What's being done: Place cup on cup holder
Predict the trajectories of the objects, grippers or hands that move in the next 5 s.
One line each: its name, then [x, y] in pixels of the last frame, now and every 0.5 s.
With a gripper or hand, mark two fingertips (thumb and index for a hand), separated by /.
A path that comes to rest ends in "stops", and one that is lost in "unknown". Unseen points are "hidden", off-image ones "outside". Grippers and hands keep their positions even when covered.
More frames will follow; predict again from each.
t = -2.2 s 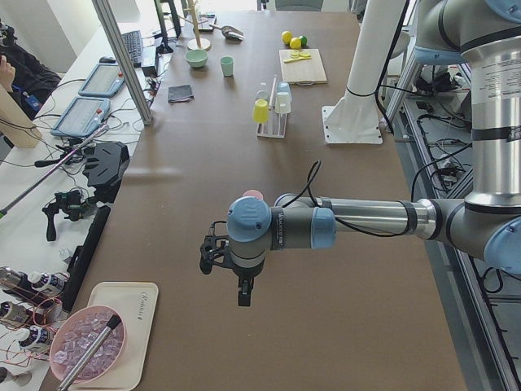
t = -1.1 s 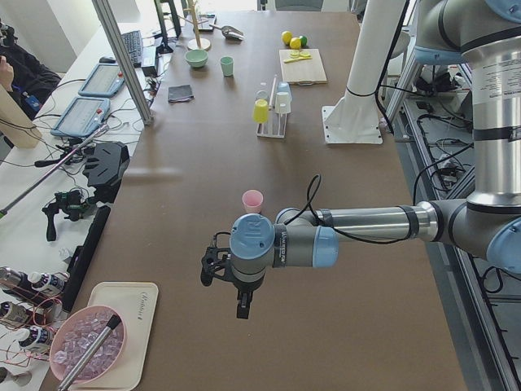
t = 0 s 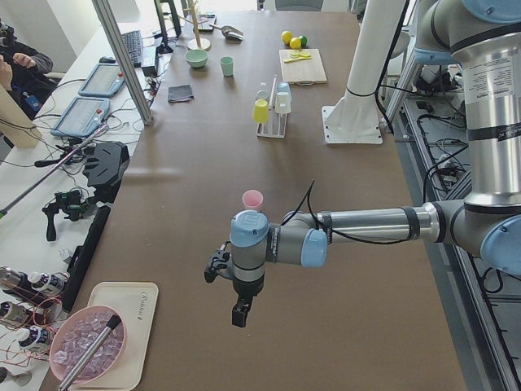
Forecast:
hand on the right: [18, 59]/[14, 57] [6, 57]/[2, 56] [4, 58]/[1, 56] [3, 60]/[0, 57] [5, 63]/[3, 61] [13, 68]/[10, 70] [20, 73]/[16, 78] [24, 76]/[20, 83] outside outside outside
robot's left gripper: [242, 324]/[253, 296] [225, 303]/[243, 282] [193, 268]/[221, 260] [189, 230]/[218, 232] [198, 187]/[224, 194] [222, 177]/[245, 182] [239, 181]/[261, 184] [243, 188]/[264, 190] [242, 192]/[263, 196] [239, 198]/[260, 202] [237, 201]/[258, 205]
robot's right gripper: [262, 10]/[264, 4] [261, 9]/[262, 3] [260, 7]/[261, 1] [259, 6]/outside [256, 7]/outside [250, 17]/[247, 9] [245, 28]/[240, 20] [242, 38]/[235, 30] [234, 49]/[228, 41] [230, 57]/[224, 49] [234, 60]/[226, 51]

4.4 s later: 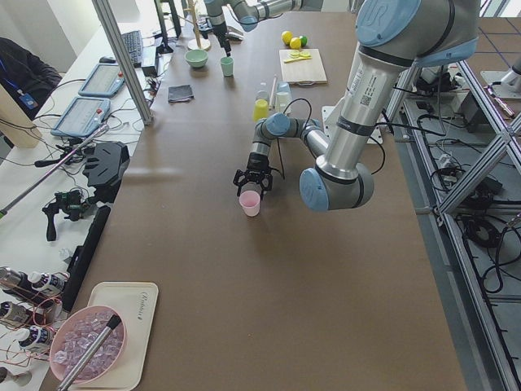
pink cup: [250, 203] [249, 203] [249, 204] [248, 204] [248, 206] [248, 209] [248, 213] [244, 221] [239, 225] [235, 220] [236, 220]
robot's left gripper: [239, 197]/[260, 201] [238, 201]/[258, 204] [237, 204]/[259, 208] [238, 208]/[259, 213] [237, 211]/[258, 216] [238, 215]/[259, 220] [238, 217]/[259, 223] [237, 219]/[257, 224] [233, 218]/[248, 222] [222, 208]/[244, 214] [212, 196]/[235, 203]
robot's right gripper: [230, 56]/[224, 48] [234, 59]/[226, 51] [231, 62]/[222, 53] [230, 62]/[220, 55] [229, 61]/[217, 55] [231, 60]/[217, 56] [233, 62]/[219, 60] [233, 64]/[218, 62] [232, 65]/[217, 65] [234, 67]/[219, 68] [235, 66]/[220, 68]

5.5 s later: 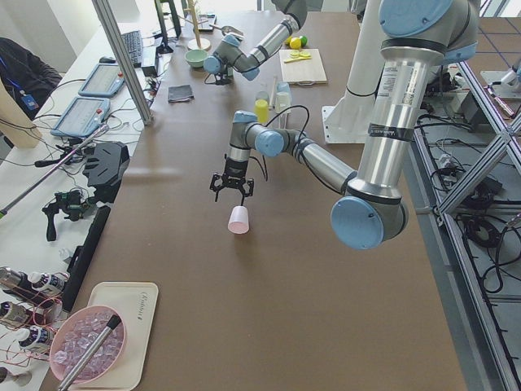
pink cup: [239, 220] [240, 220] [239, 220] [238, 221] [236, 221] [231, 217] [219, 204] [211, 189] [207, 173] [204, 157] [226, 135]
green cup: [227, 66] [227, 66] [227, 66] [227, 66] hidden hidden hidden hidden hidden [225, 46] [226, 48]
robot's left gripper: [217, 202]/[240, 206] [219, 208]/[242, 212] [223, 210]/[246, 212] [225, 217]/[247, 219] [224, 220]/[245, 223] [224, 219]/[241, 221] [210, 206]/[227, 209] [199, 188]/[216, 192] [191, 178]/[208, 182] [194, 156]/[210, 159] [209, 127]/[225, 128]
robot's right gripper: [235, 64]/[221, 66] [235, 62]/[220, 65] [235, 62]/[220, 64] [236, 63]/[221, 64] [237, 65]/[223, 66] [238, 66]/[224, 67] [238, 66]/[225, 67] [237, 65]/[225, 66] [234, 53]/[223, 53] [234, 47]/[223, 45] [235, 51]/[224, 49]

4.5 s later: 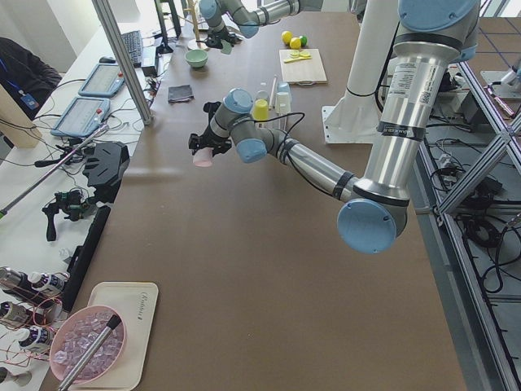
pink cup: [204, 156] [228, 133] [253, 111] [278, 89] [281, 97] [283, 106] [283, 110] stops
green cup: [225, 46] [227, 48] [228, 50] [229, 52] [229, 51] [230, 50] [237, 60] [243, 63] [250, 64] [255, 65] [256, 70]
robot's left gripper: [194, 154]/[211, 157] [212, 123]/[228, 125] [255, 96]/[271, 96] [272, 91]/[287, 91] [273, 93]/[287, 95] [279, 96]/[293, 98] [277, 98]/[295, 101] [275, 96]/[294, 98] [262, 120]/[282, 118] [235, 169]/[253, 161] [223, 213]/[237, 196]
robot's right gripper: [234, 47]/[223, 45] [235, 52]/[224, 49] [235, 55]/[224, 53] [236, 56]/[224, 54] [236, 55]/[225, 54] [236, 53]/[224, 52] [242, 62]/[230, 60] [256, 67]/[242, 66] [263, 65]/[249, 64] [261, 66]/[248, 64] [262, 72]/[249, 69]

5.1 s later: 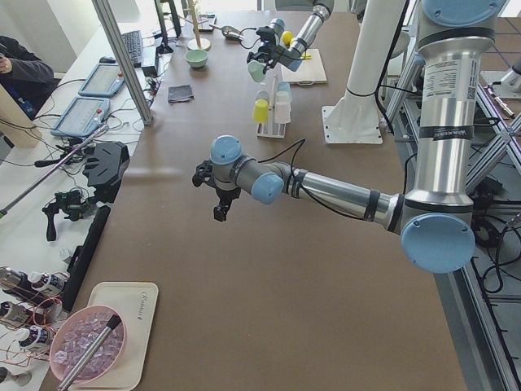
green cup: [256, 71] [258, 74] [261, 77] [262, 80] [263, 83] [263, 87] stops
hand on the right: [3, 58]/[0, 62] [4, 58]/[0, 62] [4, 58]/[0, 62] [4, 58]/[0, 62] [4, 56]/[0, 61] [3, 55]/[0, 59] [3, 54]/[0, 58] [4, 49]/[0, 53] [5, 46]/[0, 50] stops
robot's left gripper: [223, 219]/[236, 199] [226, 254]/[232, 226] [235, 273]/[244, 246] [243, 283]/[257, 258] [248, 290]/[261, 264] [248, 292]/[261, 265] stops
robot's right gripper: [263, 73]/[250, 70] [266, 77]/[252, 74] [267, 80]/[254, 77] [268, 81]/[255, 79] [269, 80]/[256, 78] [272, 79]/[254, 76] [270, 74]/[253, 72] [266, 57]/[249, 56] [266, 38]/[253, 38] [263, 29]/[257, 27] [262, 15]/[260, 9]

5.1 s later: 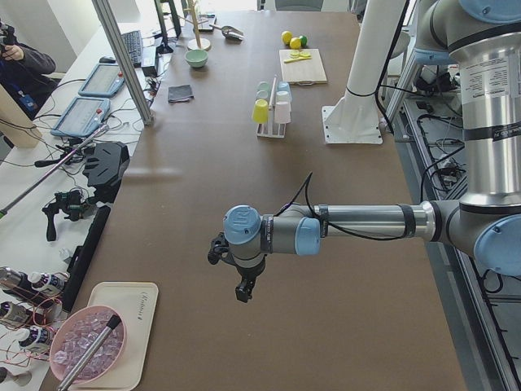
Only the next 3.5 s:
robot's right gripper: [262, 12]/[261, 5] [264, 1]/outside stops

